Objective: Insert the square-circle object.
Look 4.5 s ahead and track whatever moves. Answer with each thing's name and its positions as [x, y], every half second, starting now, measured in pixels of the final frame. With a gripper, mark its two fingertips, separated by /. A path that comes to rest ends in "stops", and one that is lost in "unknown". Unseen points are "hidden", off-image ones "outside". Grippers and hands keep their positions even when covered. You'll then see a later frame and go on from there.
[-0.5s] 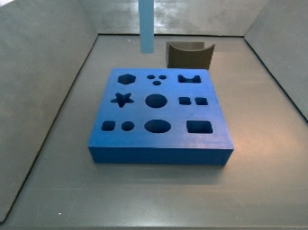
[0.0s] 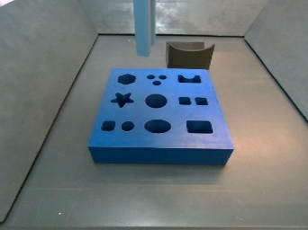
light blue square-circle peg: [144, 16] [141, 27] [137, 37] [129, 41] [118, 43] [109, 56] [107, 74] [108, 86] [103, 97] [100, 107]
blue board with shaped holes: [161, 115] [161, 115] [161, 115] [161, 115] [161, 115] [161, 115] [161, 115] [159, 116] [155, 117] [152, 120]
gripper: outside outside outside [132, 6]/outside [108, 18]/[111, 6] [87, 38]/[102, 24] [100, 73]/[112, 59] [93, 74]/[102, 60] [91, 91]/[98, 76] [88, 108]/[96, 92]

